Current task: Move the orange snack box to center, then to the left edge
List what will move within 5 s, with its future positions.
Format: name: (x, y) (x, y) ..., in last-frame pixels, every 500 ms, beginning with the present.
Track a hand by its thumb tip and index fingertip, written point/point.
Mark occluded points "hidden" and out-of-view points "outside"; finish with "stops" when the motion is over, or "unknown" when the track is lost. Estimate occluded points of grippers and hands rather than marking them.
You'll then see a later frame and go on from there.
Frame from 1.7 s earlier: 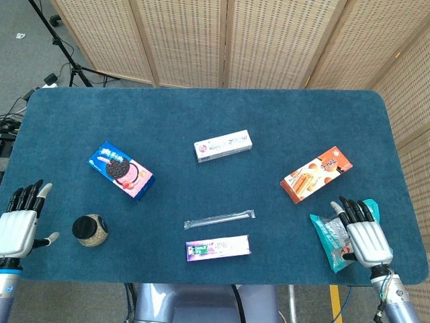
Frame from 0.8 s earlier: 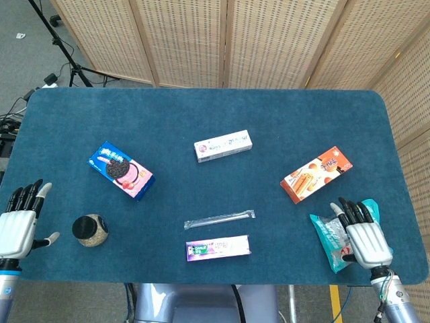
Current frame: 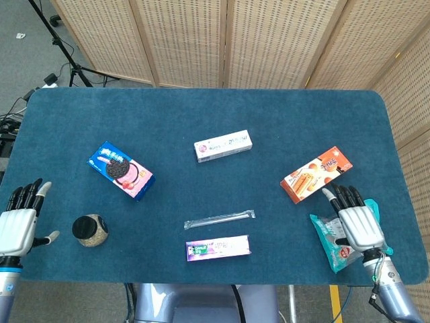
orange snack box: (316, 175) (316, 175) (316, 175) (316, 175) (319, 177) (321, 179) (321, 181) (316, 174) (296, 157) (266, 148) (247, 149)
left robot hand: (58, 233)/(50, 183) (56, 230)/(47, 182) (56, 230)/(46, 182) (57, 230)/(49, 183) (58, 231)/(51, 183) (59, 231)/(52, 184) (61, 232)/(53, 184) (63, 233)/(56, 185) (68, 236)/(63, 187) (72, 237)/(68, 189) (74, 239)/(70, 190)
right robot hand: (327, 238)/(324, 190) (321, 209)/(311, 166) (326, 197)/(304, 161) (326, 193)/(303, 159) (325, 195)/(303, 165) (325, 197)/(305, 170) (324, 199)/(304, 171) (319, 192)/(299, 164) (300, 177)/(278, 148) (271, 169)/(247, 139) (250, 169)/(227, 140)

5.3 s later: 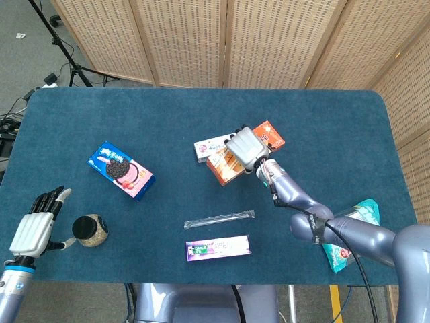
orange snack box: (246, 153) (247, 160) (246, 168) (243, 173) stops
left robot hand: (75, 239)/(70, 190) (75, 239)/(70, 190) (75, 238)/(69, 190) (75, 238)/(69, 190) (76, 239)/(72, 190) (79, 240)/(77, 193) (81, 241)/(80, 193) (84, 240)/(82, 193) (91, 232)/(90, 182) (107, 208)/(108, 155) (138, 188)/(144, 138)
right robot hand: (246, 172)/(226, 142) (238, 177)/(224, 149) (232, 183)/(221, 155) (233, 184)/(226, 149) (254, 174)/(246, 137) (305, 185)/(293, 140) (336, 213)/(337, 167) (351, 231)/(356, 185) (354, 231)/(361, 184) (354, 231)/(363, 183) (355, 231)/(365, 183)

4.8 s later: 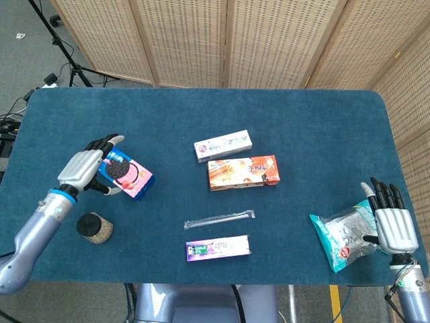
orange snack box: (243, 173) (243, 173) (243, 173) (243, 173) (243, 173) (243, 173) (243, 172) (246, 161) (238, 140) (207, 127) (145, 117)
left robot hand: (120, 189)/(123, 137) (166, 186)/(175, 138) (202, 187)/(213, 142) (225, 193)/(234, 150) (238, 197)/(246, 155) (238, 197)/(246, 156) (234, 193)/(241, 156) (236, 183)/(243, 146) (226, 164)/(232, 124) (195, 149)/(200, 109) (133, 140)/(137, 98)
right robot hand: (353, 231)/(362, 184) (358, 230)/(369, 182) (360, 228)/(374, 180) (363, 226)/(379, 178) (368, 225)/(384, 177) (371, 223)/(389, 177) (371, 222)/(393, 175) (372, 222)/(393, 175) (371, 223)/(390, 176) (370, 224)/(388, 177) (367, 225)/(384, 178)

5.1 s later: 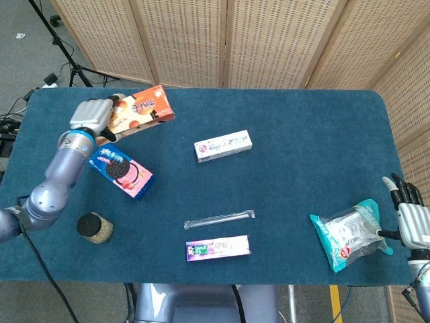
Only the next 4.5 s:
orange snack box: (132, 116) (72, 124) (30, 141) (25, 162) (36, 161) (49, 165) (49, 171) stops
left robot hand: (119, 138)/(123, 96) (61, 146)/(61, 105) (21, 164)/(15, 123) (19, 182)/(12, 145) (30, 183)/(21, 147) (44, 184)/(36, 151) (48, 182)/(37, 141) (51, 164)/(38, 123) (67, 182)/(61, 139) (73, 224)/(71, 182)
right robot hand: (367, 225)/(384, 178) (362, 227)/(378, 180) (360, 228)/(375, 180) (359, 229)/(373, 182) (359, 229)/(372, 181) (359, 229)/(372, 181) (358, 230)/(371, 181) (357, 230)/(370, 182) (356, 232)/(368, 184) (353, 235)/(362, 187)

